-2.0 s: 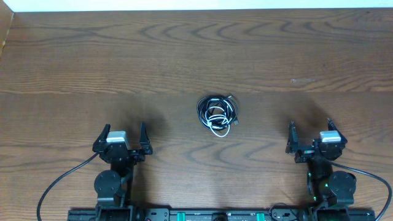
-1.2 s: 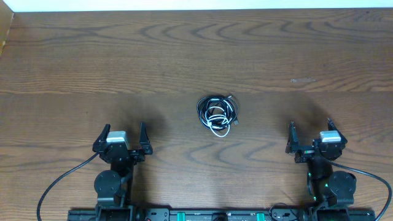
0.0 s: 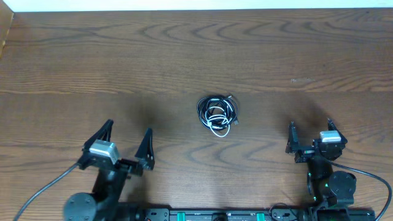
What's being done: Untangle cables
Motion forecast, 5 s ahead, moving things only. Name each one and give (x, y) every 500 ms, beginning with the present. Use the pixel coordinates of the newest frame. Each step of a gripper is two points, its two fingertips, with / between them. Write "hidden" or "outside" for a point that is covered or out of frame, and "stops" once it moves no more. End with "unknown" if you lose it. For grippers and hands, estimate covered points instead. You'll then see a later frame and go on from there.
robot's left gripper: (114, 121)/(150, 129) (129, 137)/(161, 138) (136, 156)/(166, 150) (127, 160)/(159, 150) (132, 157)/(163, 148) (153, 151)/(187, 149) (166, 147)/(199, 148) (170, 142)/(203, 142) (179, 140)/(211, 141) (186, 137)/(218, 137) (185, 135)/(217, 136)

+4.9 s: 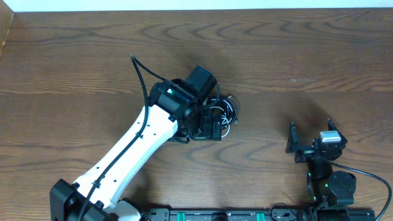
white cable: (219, 121) (219, 121) (218, 121) (218, 122) (210, 119) (203, 116) (195, 113) (189, 115) (206, 111) (237, 102) (235, 103)
long black cable: (217, 112) (217, 112) (217, 112) (217, 112) (210, 108) (203, 104) (196, 99) (188, 104) (200, 100) (227, 90) (230, 90)
robot's left gripper: (185, 136)/(217, 136) (193, 118)/(223, 118) (190, 104)/(218, 102) (204, 111)/(217, 110) (214, 112)/(215, 112) (216, 76)/(217, 76) (196, 79)/(198, 78) (203, 74)/(204, 74) (216, 73)/(217, 72) (219, 74)/(220, 74) (214, 79)/(215, 79)

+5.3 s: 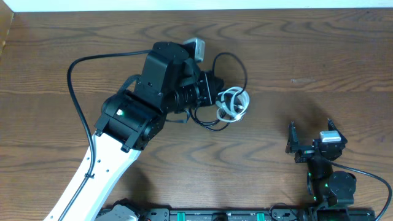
white cable: (233, 104) (207, 126) (219, 121) (220, 122) (220, 123) (219, 125) (228, 122) (225, 125) (227, 124) (241, 122) (255, 123)
long black cable: (232, 90) (210, 113) (219, 107) (221, 106) (219, 111) (218, 115) (226, 114) (223, 116) (227, 114) (231, 113) (224, 113)
robot's left gripper: (221, 83)/(222, 83) (217, 95)/(218, 95) (216, 97)/(217, 97) (216, 98)/(217, 97) (216, 98)/(217, 98) (226, 98)/(227, 98) (239, 98)/(240, 98) (240, 99)/(241, 98) (240, 99)/(241, 98) (228, 107)/(229, 106) (163, 114)/(164, 113)
robot's right gripper: (292, 126)/(328, 123) (288, 126)/(323, 122) (266, 146)/(282, 127) (279, 157)/(301, 131) (272, 145)/(293, 134) (271, 132)/(289, 128) (260, 118)/(274, 117) (249, 112)/(260, 114) (237, 114)/(248, 115) (248, 118)/(248, 118) (296, 119)/(296, 119)

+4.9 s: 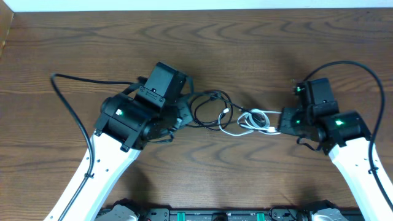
white cable: (252, 122) (261, 125) (275, 108) (303, 97) (336, 93) (359, 99) (318, 83) (313, 91) (327, 95) (308, 91) (277, 94)
long black cable: (233, 112) (197, 117) (195, 112) (210, 109) (221, 111) (201, 131) (191, 125) stops
robot's left gripper: (177, 116)/(178, 115) (140, 112)/(141, 111) (141, 109)/(142, 109) (150, 109)/(151, 108) (150, 111)/(152, 111) (166, 101)/(167, 100) (182, 109)/(202, 103) (183, 111)/(212, 108) (166, 109)/(198, 109) (163, 111)/(196, 110) (179, 107)/(210, 104)
robot's right gripper: (288, 121)/(288, 121) (300, 118)/(300, 118) (306, 87)/(306, 87) (363, 38)/(363, 38) outside (384, 33)/(384, 33) (366, 35)/(366, 35) (362, 40)/(362, 40) (357, 39)/(357, 39) (336, 38)/(336, 38) (283, 50)/(283, 50)

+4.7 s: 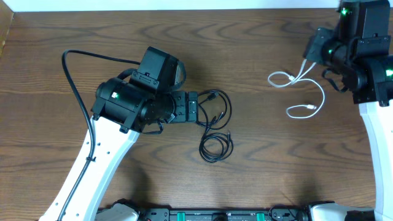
white cable: (298, 90) (259, 98) (237, 101) (225, 100) (233, 104) (230, 103) (226, 109) (226, 110) (224, 103) (219, 84) (214, 65)
robot's left gripper: (164, 111)/(196, 110) (194, 105)/(221, 97) (205, 96)/(230, 97) (216, 92)/(240, 98) (215, 84)/(235, 90) (226, 85)/(241, 93) (229, 83)/(240, 88) (235, 84)/(237, 85) (235, 83)/(236, 84) (235, 78)/(236, 78) (212, 37)/(213, 37)
robot's right gripper: (316, 42)/(316, 42) (271, 56)/(271, 56) (254, 50)/(254, 50) (232, 50)/(232, 50) (233, 58)/(233, 58) (232, 61)/(232, 61) (231, 61)/(231, 61) (229, 62)/(229, 62) (243, 66)/(245, 68) (253, 64)/(267, 76) (254, 82)/(282, 98)

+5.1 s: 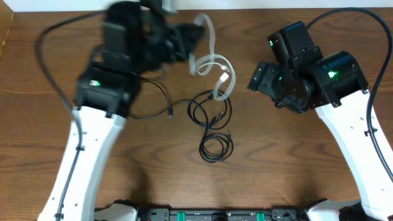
white cable: (212, 61) (161, 62) (109, 62) (194, 54) (114, 34) (109, 29) stops
robot's left gripper: (189, 22)/(190, 22) (68, 29)/(69, 28) (98, 21)/(99, 21) (169, 17)/(169, 17) (59, 32)/(88, 20) (56, 75)/(80, 59) (122, 86)/(141, 68) (125, 111)/(149, 95) (131, 117)/(154, 99) (139, 126)/(154, 108) (142, 125)/(153, 110)
robot's right gripper: (254, 83)/(283, 98) (253, 84)/(283, 96) (252, 83)/(283, 95) (250, 86)/(282, 97) (252, 91)/(284, 102) (250, 91)/(286, 103) (251, 93)/(286, 104) stops

